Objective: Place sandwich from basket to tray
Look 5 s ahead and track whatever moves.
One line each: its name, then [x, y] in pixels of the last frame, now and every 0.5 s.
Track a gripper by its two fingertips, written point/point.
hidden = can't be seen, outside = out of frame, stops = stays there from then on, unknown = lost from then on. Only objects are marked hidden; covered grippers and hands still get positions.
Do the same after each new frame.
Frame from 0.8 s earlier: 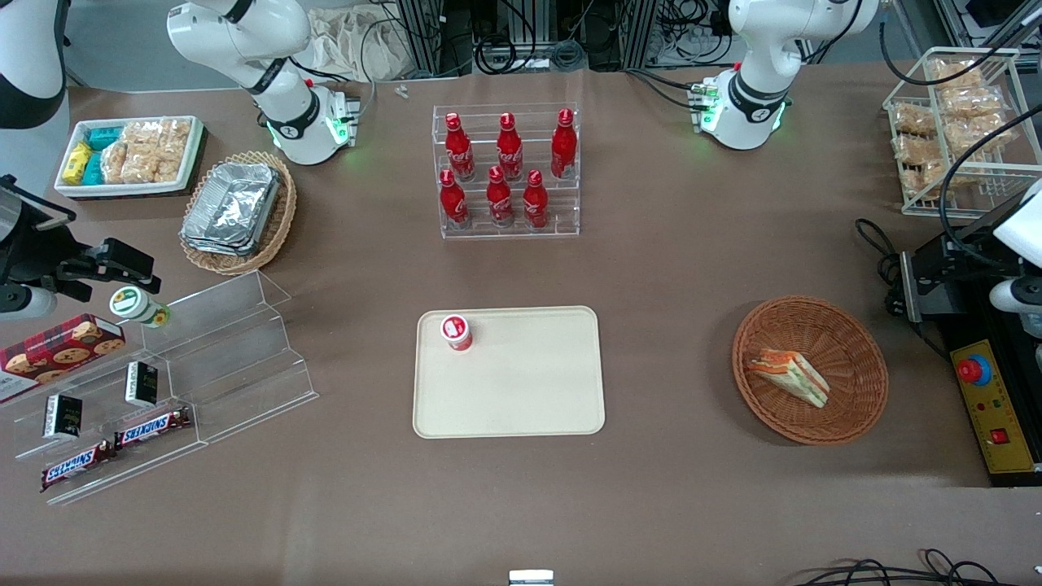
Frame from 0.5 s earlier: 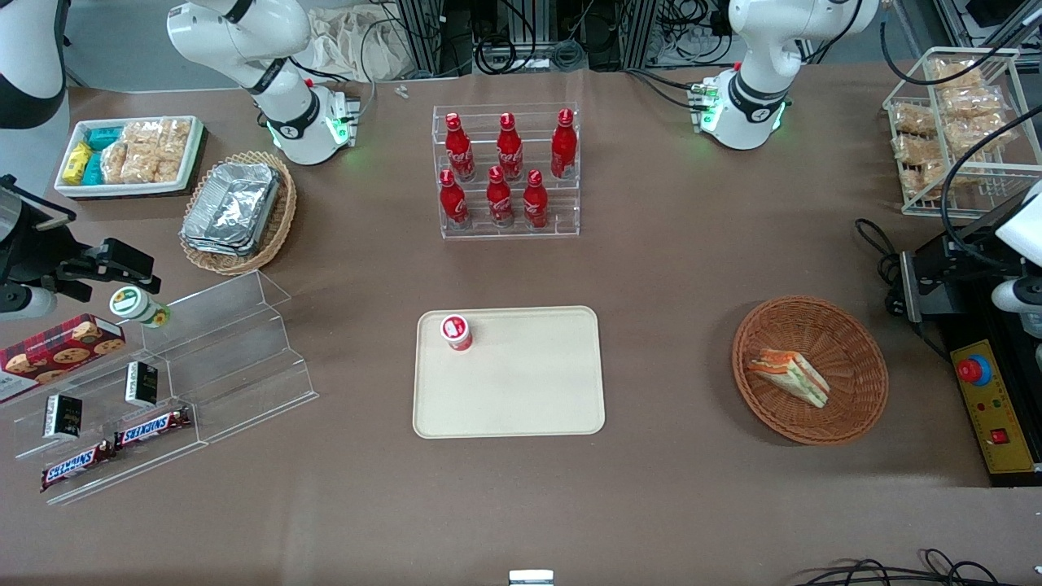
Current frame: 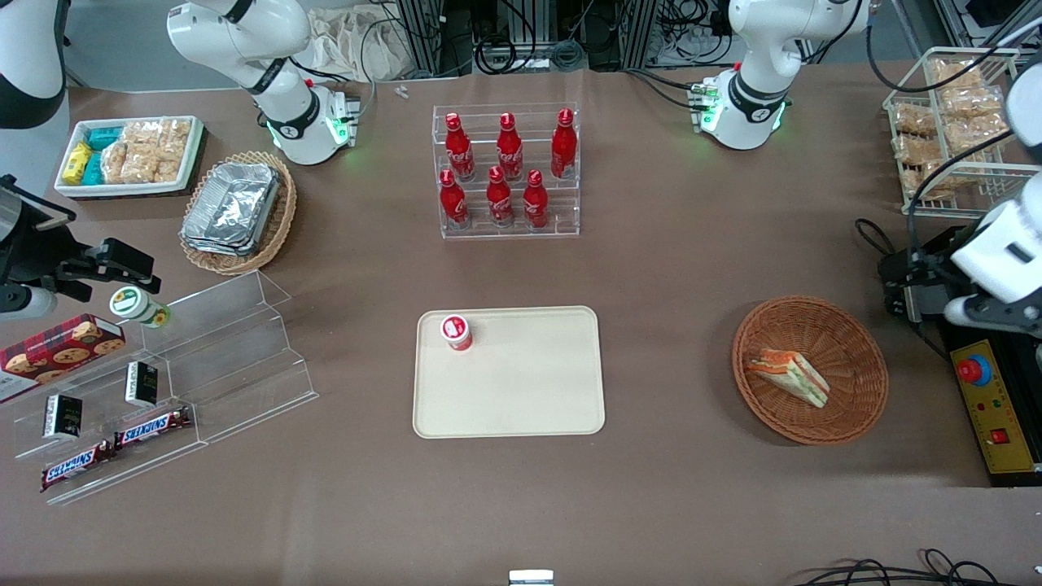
wrapped triangular sandwich: [791, 376] [791, 376] [791, 376] [791, 376] [791, 376] [791, 374] [793, 367] [800, 355] [814, 312] [745, 288] [642, 320]
gripper: [883, 292]/[953, 299] [830, 331]/[886, 330] [809, 375]/[853, 356] [798, 391]/[833, 363] [798, 392]/[829, 363] [793, 394]/[821, 363] [795, 392]/[813, 369] [807, 385]/[815, 376] [837, 322]/[843, 316] [754, 297]/[763, 294] [636, 311]/[645, 311]

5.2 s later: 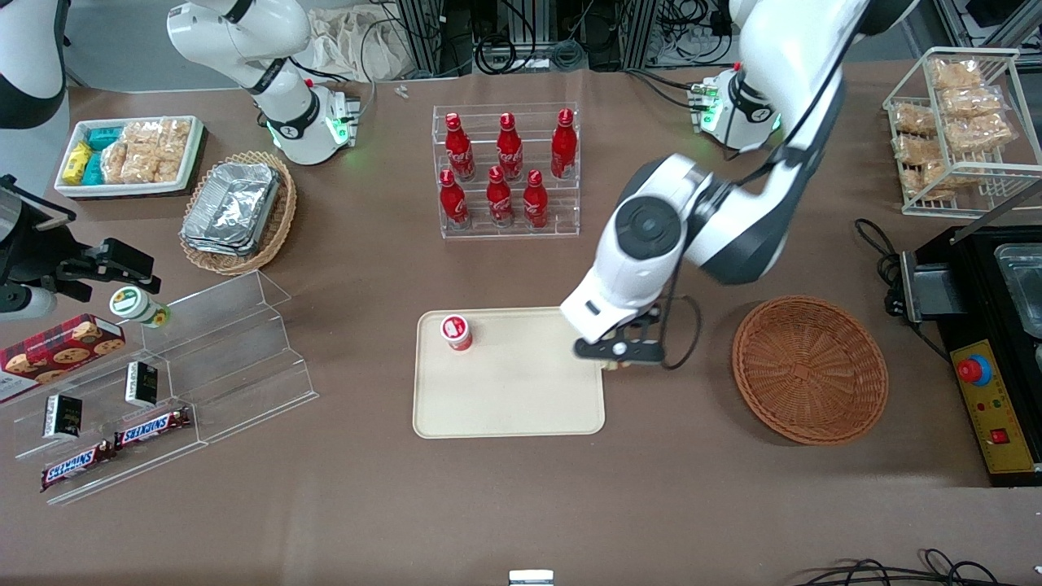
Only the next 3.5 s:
wrapped triangular sandwich: [607, 339] hidden hidden [583, 360] stops
gripper: [603, 330]/[612, 330] [578, 362]/[585, 363] [572, 364]/[588, 367] [582, 338]/[631, 343] [677, 314]/[736, 322] [799, 291]/[868, 294] [857, 285]/[929, 283] [920, 269]/[996, 266]

